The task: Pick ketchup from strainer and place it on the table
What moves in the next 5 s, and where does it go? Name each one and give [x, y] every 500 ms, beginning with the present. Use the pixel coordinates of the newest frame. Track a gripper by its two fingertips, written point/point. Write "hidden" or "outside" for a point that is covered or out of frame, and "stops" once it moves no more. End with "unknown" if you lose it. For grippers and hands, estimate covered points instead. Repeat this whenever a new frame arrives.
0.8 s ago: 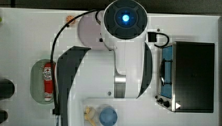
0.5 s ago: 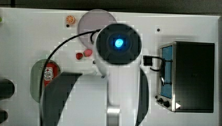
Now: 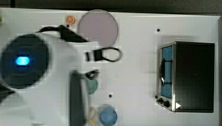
red ketchup bottle: hidden [50, 81] [50, 81] [50, 81] [50, 81] [47, 80] [44, 79] [25, 67] [60, 48] hidden hidden
robot gripper: [97, 74]/[70, 76] [51, 81]/[28, 77] [53, 81]/[33, 78] [55, 82]/[38, 79] [57, 83]/[44, 81] [53, 83]/[41, 81] [50, 83]/[38, 80] [31, 76]/[18, 72] [65, 56]/[52, 55] [105, 41]/[93, 42] [125, 40]/[114, 42]

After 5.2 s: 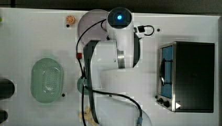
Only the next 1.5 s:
robot gripper: [126, 42]/[115, 45] [120, 58]/[110, 61] [120, 67]/[109, 70] [121, 68]/[110, 70]

